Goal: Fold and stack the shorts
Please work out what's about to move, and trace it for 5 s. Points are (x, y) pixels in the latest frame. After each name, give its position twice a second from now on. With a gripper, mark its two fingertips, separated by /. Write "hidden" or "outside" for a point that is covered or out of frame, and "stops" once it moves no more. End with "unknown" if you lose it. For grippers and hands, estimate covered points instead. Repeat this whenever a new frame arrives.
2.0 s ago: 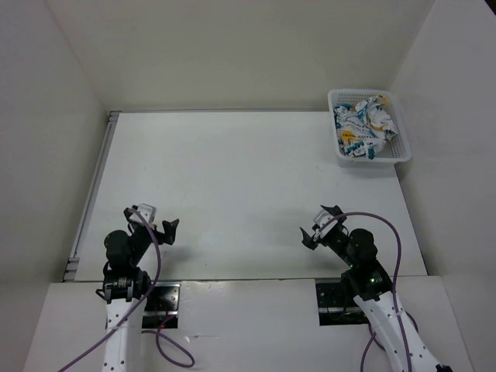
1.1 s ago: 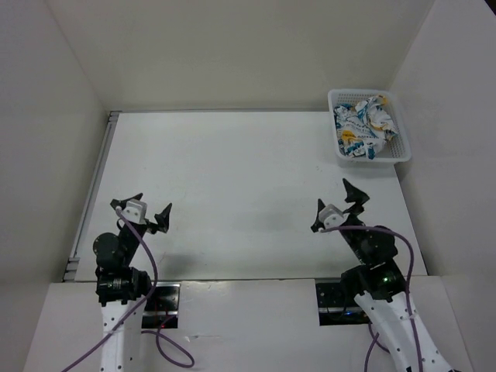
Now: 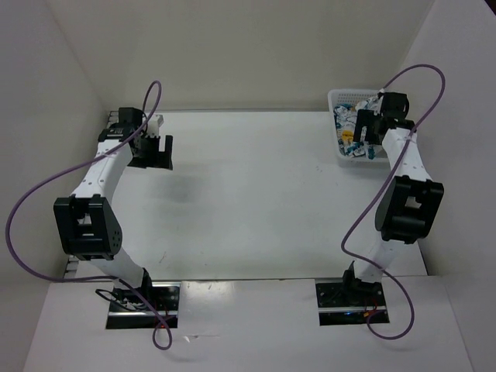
white, teal and yellow printed shorts: (364, 127) (363, 129) (361, 115) (324, 83) (257, 166) (242, 179) (236, 183) (236, 183) (237, 184) (219, 174) (215, 173)
robot's left gripper: (147, 167)/(171, 168) (148, 164)/(172, 165) (148, 153)/(172, 154) (133, 124)/(160, 126) (104, 129)/(133, 127) (124, 141)/(150, 140) (171, 154)/(193, 158) (185, 151)/(204, 155) (196, 166)/(196, 166) (160, 172)/(160, 172) (160, 183)/(160, 183)
robot's right gripper: (359, 139)/(385, 142) (361, 149)/(366, 150) (362, 92)/(362, 92) outside (242, 76)/(244, 76) (249, 105)/(270, 106) (276, 169)/(297, 165) (282, 195)/(299, 189) (285, 184)/(285, 184) (269, 112)/(291, 108) (263, 182)/(282, 181)

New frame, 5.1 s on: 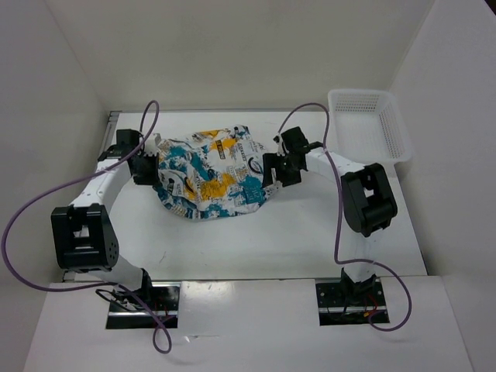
white, teal and yellow printed shorts: (215, 173) (199, 156) (197, 134) (221, 128) (212, 136) (225, 140) (214, 173) (221, 159) (212, 174) (202, 189) (195, 192)
robot's left gripper: (160, 184)/(160, 184) (157, 187)/(157, 187) (125, 74)/(125, 74) (146, 142)/(146, 142) (122, 113)/(122, 113) (121, 101)/(121, 101) (160, 118)/(160, 118) (173, 109)/(173, 109) (160, 159)/(160, 159) (142, 158)/(143, 158) (132, 154)/(136, 153)
robot's right gripper: (263, 186)/(282, 185) (265, 193)/(265, 193) (286, 69)/(286, 69) (297, 106)/(297, 106) (316, 75)/(316, 75) (340, 63)/(340, 63) (290, 111)/(290, 111) (286, 94)/(286, 94) (263, 175)/(263, 175) (249, 187)/(249, 187) (224, 235)/(229, 220)

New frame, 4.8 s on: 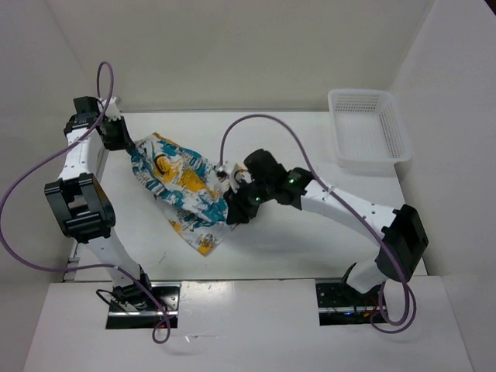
white, teal and yellow printed shorts: (195, 191) (195, 194) (195, 194) (203, 188) (229, 173) (229, 173) (229, 173) (229, 172) (228, 170) (224, 169) (223, 170)
robot's left gripper: (133, 146)/(135, 146) (127, 158)/(139, 156) (126, 157)/(145, 154) (143, 170)/(143, 169) (157, 182)/(168, 180) (150, 186)/(168, 183) (155, 193)/(171, 190) (169, 193)/(171, 193) (167, 181)/(167, 181) (161, 160)/(161, 160) (158, 182)/(159, 182)
robot's right gripper: (227, 221)/(230, 215) (238, 206)/(254, 193) (250, 194)/(268, 191) (263, 178)/(263, 178) (257, 127)/(275, 126) (276, 173)/(296, 173) (279, 191)/(298, 191) (283, 189)/(289, 189) (288, 186)/(288, 186) (284, 171)/(284, 171) (270, 197)/(287, 193)

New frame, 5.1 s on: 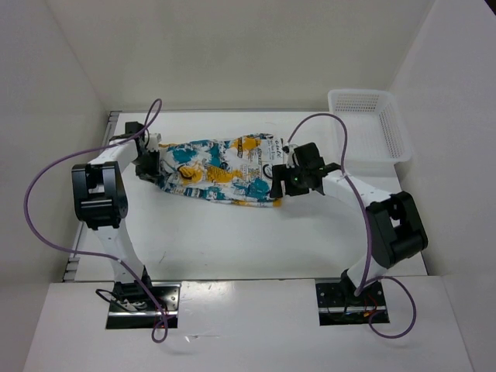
white, teal and yellow printed shorts: (223, 170) (222, 170) (222, 170) (238, 164) (243, 167) (245, 168) (236, 169) (230, 180) (221, 186) (215, 187) (215, 187)
robot's left gripper: (156, 182)/(160, 182) (145, 173)/(165, 171) (150, 181)/(168, 178) (177, 183)/(178, 183) (182, 146)/(198, 147) (204, 171)/(219, 175) (216, 165)/(230, 170) (225, 166)/(237, 169) (200, 163)/(216, 165) (173, 155)/(191, 155) (166, 199)/(187, 200)
robot's right gripper: (271, 195)/(288, 193) (271, 196)/(286, 201) (272, 198)/(272, 198) (296, 182)/(296, 182) (307, 179)/(307, 179) (309, 178)/(309, 178) (250, 139)/(250, 139) (211, 170)/(211, 170) (196, 186)/(206, 168) (203, 185)/(214, 173) (245, 206)/(263, 206)

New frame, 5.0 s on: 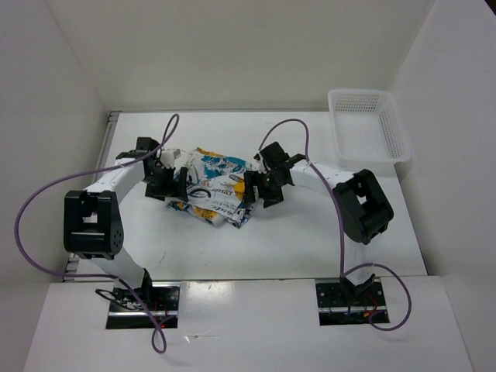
white, teal and yellow printed shorts: (215, 187) (215, 187) (216, 186) (217, 179) (215, 177) (215, 174) (215, 174) (213, 173) (210, 171) stops
robot's left gripper: (166, 199)/(187, 200) (169, 203)/(190, 206) (179, 205)/(188, 206) (180, 191)/(190, 192) (173, 189)/(189, 188) (160, 152)/(182, 153) (197, 137)/(216, 141) (209, 139)/(209, 139) (181, 132)/(200, 135) (177, 146)/(194, 148) (194, 168)/(196, 168)
robot's right gripper: (245, 206)/(263, 206) (236, 203)/(250, 207) (245, 202)/(245, 202) (230, 151)/(230, 151) (220, 135)/(222, 138) (216, 97)/(228, 108) (259, 154)/(275, 163) (233, 186)/(249, 192) (224, 186)/(239, 190) (222, 188)/(236, 192) (226, 192)/(231, 193)

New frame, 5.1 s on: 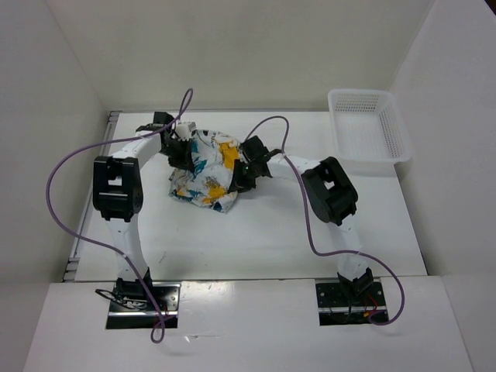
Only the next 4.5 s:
white, teal and yellow printed shorts: (207, 170) (202, 171) (201, 171) (209, 173) (227, 182) (241, 191) (244, 190) (245, 188) (242, 185) (240, 177)
robot's left gripper: (194, 170)/(194, 170) (182, 171)/(194, 171) (169, 168)/(189, 169) (175, 175)/(185, 175) (204, 190)/(210, 191) (213, 191)/(217, 191) (213, 178)/(221, 180) (198, 171)/(212, 172) (174, 162)/(191, 162) (159, 167)/(178, 165)
robot's right gripper: (229, 193)/(231, 193) (224, 193)/(238, 194) (227, 199)/(241, 200) (248, 181)/(263, 182) (267, 171)/(282, 172) (273, 162)/(288, 163) (290, 163)/(304, 164) (292, 191)/(296, 192) (284, 183)/(286, 184) (271, 157)/(274, 158)

